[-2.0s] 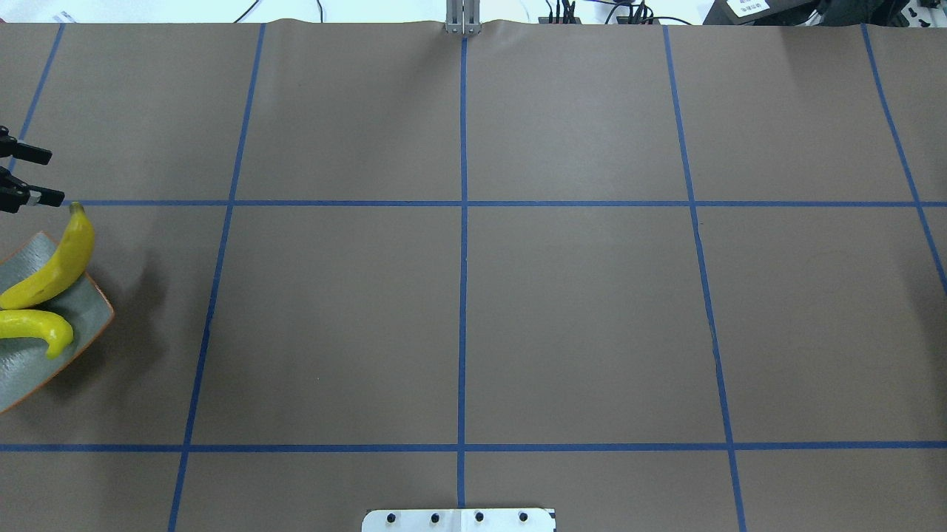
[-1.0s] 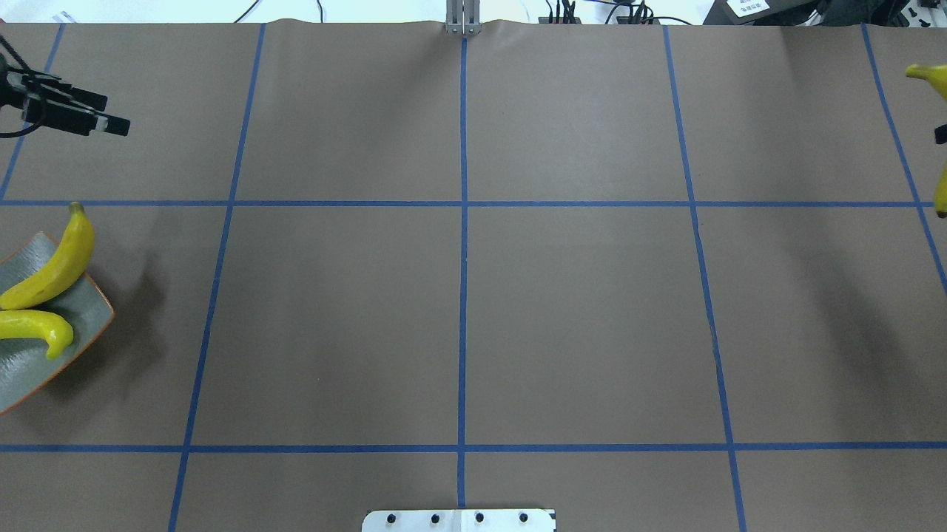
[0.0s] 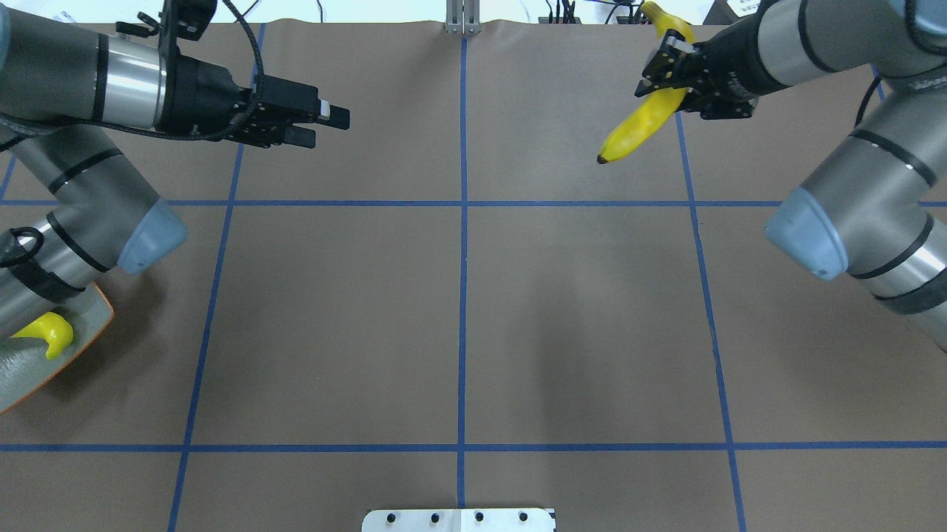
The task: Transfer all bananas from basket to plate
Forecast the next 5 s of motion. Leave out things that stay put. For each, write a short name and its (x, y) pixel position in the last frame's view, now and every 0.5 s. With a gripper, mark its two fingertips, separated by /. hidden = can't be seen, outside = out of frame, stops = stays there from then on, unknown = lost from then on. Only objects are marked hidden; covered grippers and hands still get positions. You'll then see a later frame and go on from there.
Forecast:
large yellow banana: (657, 89) (546, 109) (487, 144) (450, 165) (441, 168) (418, 171) (378, 175) (336, 179) (155, 184) (58, 257) (42, 280)
robot's left gripper: (317, 139)/(348, 122) (371, 180)/(404, 166) (390, 204)/(422, 193) (400, 220)/(432, 212) (410, 221)/(433, 216) (416, 223)/(430, 220) (408, 225)/(422, 223) (312, 226)/(322, 228) (122, 224)/(127, 231) (27, 295)/(29, 308) (5, 312)/(7, 328)
robot's right gripper: (637, 93)/(661, 109) (531, 110)/(555, 127) (467, 150)/(492, 165) (435, 169)/(461, 183) (424, 169)/(451, 183) (422, 165)/(450, 180) (430, 126)/(488, 160) (543, 106)/(595, 141) (669, 129)/(721, 150) (801, 160)/(857, 163) (885, 171)/(942, 163)

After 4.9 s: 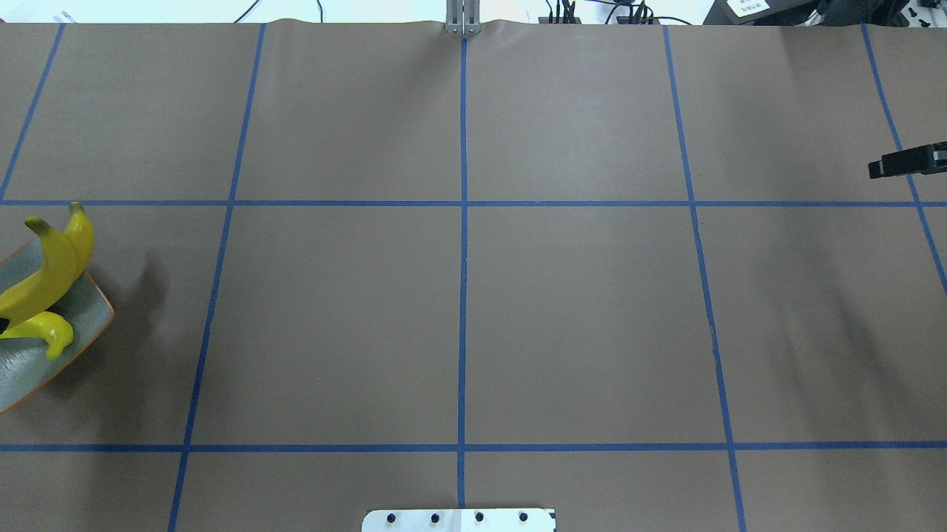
large yellow banana: (40, 278) (51, 290) stops
robot's left gripper: (7, 312)/(9, 327) (5, 309)/(7, 326) (6, 280)/(12, 318) (32, 244)/(41, 278) (49, 222)/(59, 254) stops
robot's right gripper: (870, 171)/(927, 164) (912, 172)/outside (927, 174)/outside outside outside outside outside outside outside outside outside

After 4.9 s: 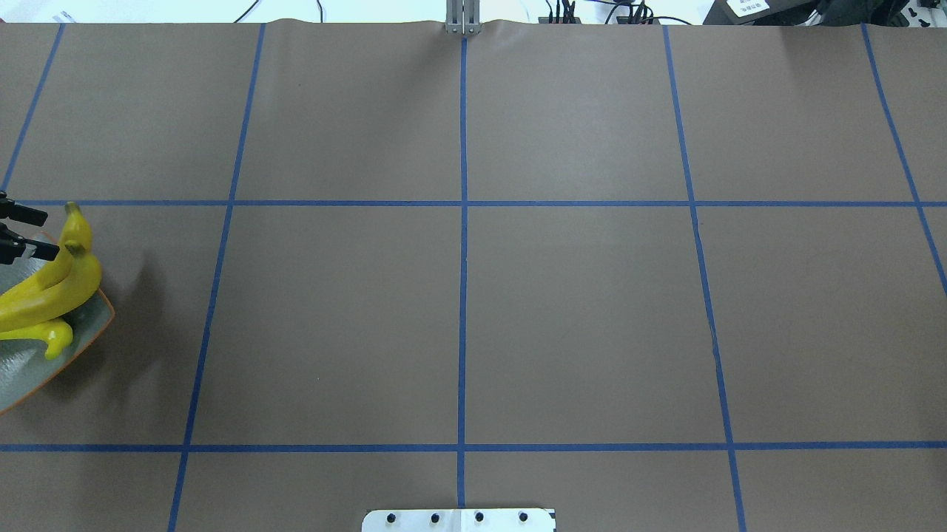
yellow banana with dark tip: hidden hidden hidden (827, 148) (641, 121) (540, 133) (475, 167) (439, 186) (429, 190) (420, 196) (344, 208)
robot's left gripper: (49, 222)/(59, 254) (51, 220)/(61, 252) (77, 191)/(91, 216) (162, 128)/(185, 138) (286, 129)/(313, 135) (373, 182)/(404, 193) (390, 194)/(420, 206) (394, 201)/(424, 214) (407, 218)/(433, 231) (415, 228)/(428, 235) (353, 252)/(365, 259)
robot's right gripper: outside outside outside (813, 132)/(838, 138) (636, 107)/(660, 119) (536, 112)/(563, 127) (472, 149)/(501, 165) (435, 165)/(464, 182) (429, 168)/(459, 185) (420, 166)/(461, 187) (457, 138)/(521, 168)

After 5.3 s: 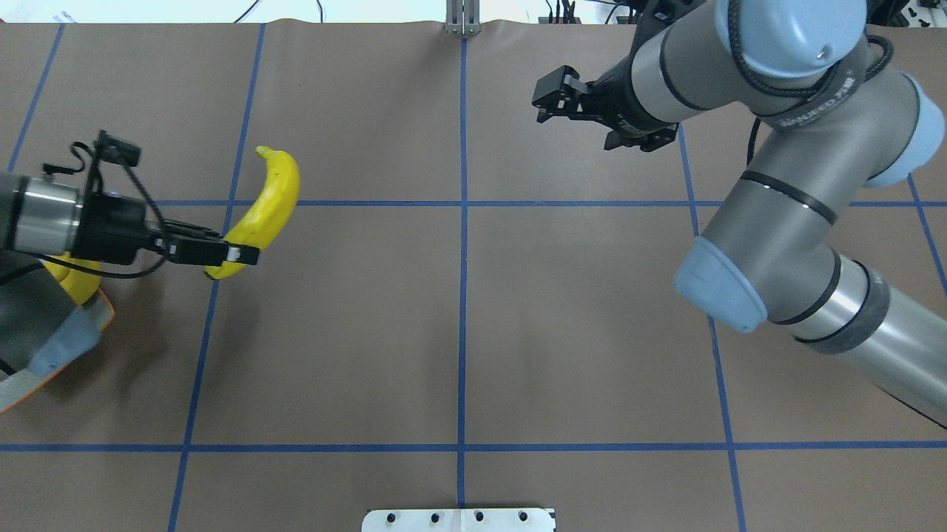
yellow banana with dark tip: (262, 213) (153, 233) (47, 253) (7, 269) (9, 248) (13, 245) (16, 261) (18, 272) stops
robot's left gripper: (254, 249)/(262, 256) (85, 266)/(87, 278) outside outside outside outside outside outside outside/(5, 287) outside/(16, 196) outside
robot's right gripper: (539, 119)/(600, 144) (627, 112)/(688, 128) (636, 113)/(696, 127) (637, 112)/(697, 127) (637, 112)/(697, 127) (637, 113)/(697, 128) (638, 114)/(698, 129) (640, 115)/(700, 130) (660, 104)/(720, 120) (738, 99)/(801, 108) (803, 107)/(869, 110)

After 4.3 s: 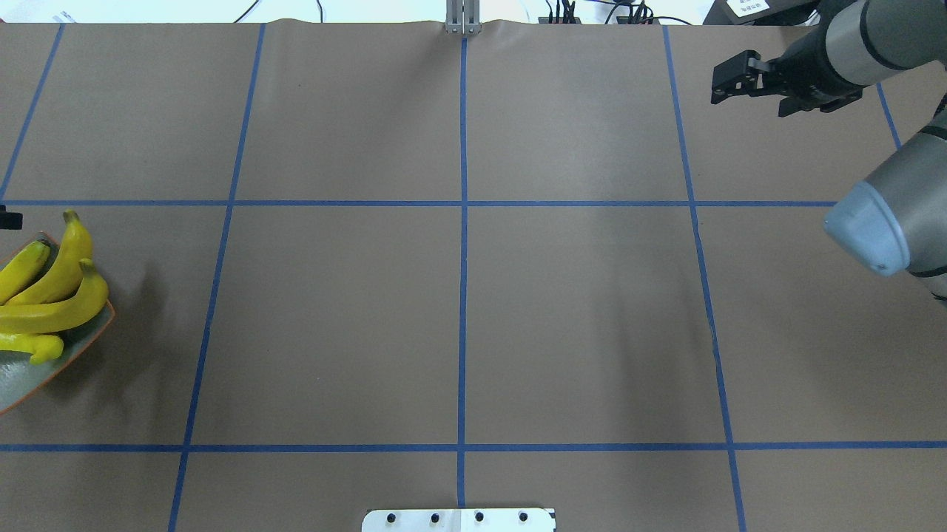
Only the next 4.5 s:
robot's left gripper: (8, 216)/(22, 226) outside outside outside outside outside outside outside stops
robot's right gripper: (712, 99)/(773, 111) (781, 100)/(846, 106) (839, 124)/(907, 124) (875, 139)/(942, 136) (935, 175)/outside outside outside outside stops

